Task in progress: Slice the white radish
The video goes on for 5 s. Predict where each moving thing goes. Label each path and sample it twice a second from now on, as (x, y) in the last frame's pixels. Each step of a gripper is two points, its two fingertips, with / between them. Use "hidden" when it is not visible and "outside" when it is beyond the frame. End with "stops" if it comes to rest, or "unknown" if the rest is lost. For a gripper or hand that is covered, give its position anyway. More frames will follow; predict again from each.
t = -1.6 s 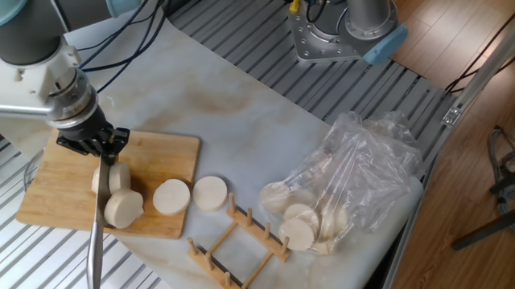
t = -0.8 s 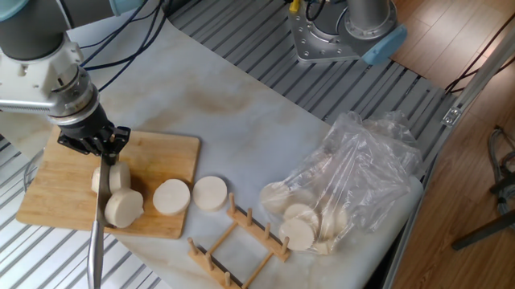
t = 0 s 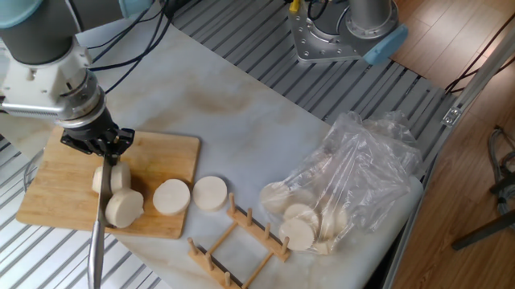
gripper: (115, 161)/(98, 160) (119, 154)/(91, 154) (116, 157)/(95, 157) (117, 161)/(99, 161) (119, 160)/(103, 160) (116, 160)/(103, 160) (111, 155)/(110, 155) stops

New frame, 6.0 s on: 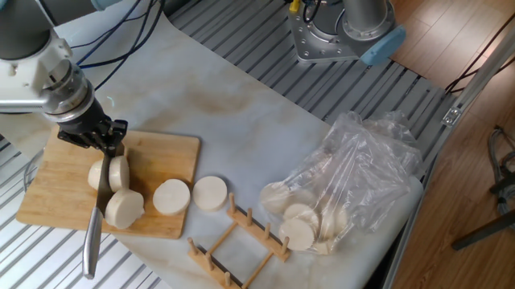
steel cleaver: (101, 196) (97, 199) (93, 202) (91, 200) (89, 197) (87, 197) (81, 196) (75, 194) (76, 191) (78, 189) (83, 184)
white radish chunk: (101, 174) (94, 178) (89, 181) (83, 180) (75, 180) (67, 182) stops
white radish slice: (119, 174) (114, 178) (110, 181) (109, 183) stops
gripper: (107, 153)/(106, 153) (107, 158)/(106, 158) (105, 160)/(104, 160) (104, 162)/(103, 162) (100, 153)/(99, 153) (98, 154)/(97, 154) (92, 152)/(92, 152) (86, 146)/(85, 146) (85, 147)/(84, 147) (89, 147)/(88, 147) (95, 140)/(93, 140)

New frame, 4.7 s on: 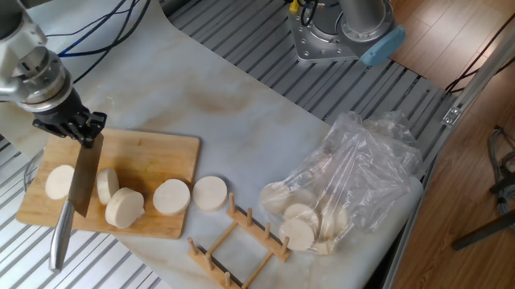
steel cleaver: (79, 188) (84, 183) (89, 180) (94, 177) (101, 174) (95, 175) (91, 176) (94, 174) (85, 167) (99, 167) (134, 177)
gripper: (91, 144)/(90, 144) (96, 140)/(94, 140) (105, 139)/(93, 138) (108, 138)/(95, 137) (105, 143)/(91, 142) (96, 158)/(85, 157) (97, 157)/(87, 157) (96, 155)/(95, 155) (91, 148)/(90, 148) (96, 142)/(95, 142) (136, 148)/(136, 148)

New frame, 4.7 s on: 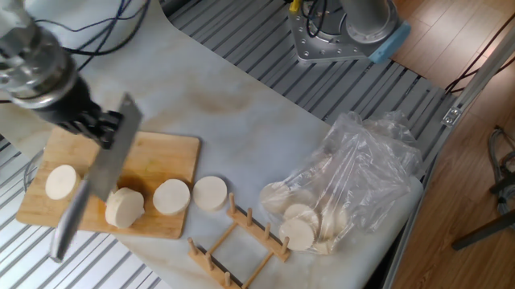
steel cleaver: (104, 167) (147, 180) (182, 191) (199, 206) (199, 216) (203, 221) (209, 224) (209, 230) (209, 234) stops
gripper: (111, 142)/(110, 142) (155, 154)/(155, 153) (198, 165)/(198, 164) (217, 184)/(216, 184) (216, 190)/(216, 190) (219, 192)/(218, 191) (226, 199)/(226, 199) (221, 214)/(220, 213) (220, 217)/(220, 216) stops

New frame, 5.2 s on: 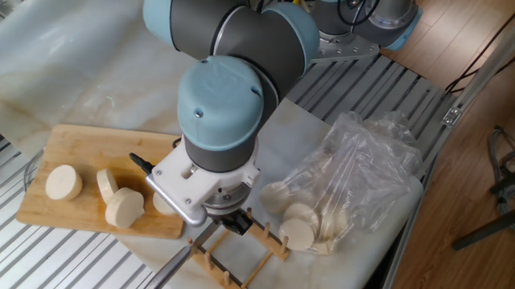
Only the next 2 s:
steel cleaver: (209, 234) (213, 237) (214, 239) stops
gripper: (222, 218)/(218, 215) (225, 221)/(218, 215) (225, 225)/(218, 218) (226, 227)/(220, 222) (195, 220)/(194, 220)

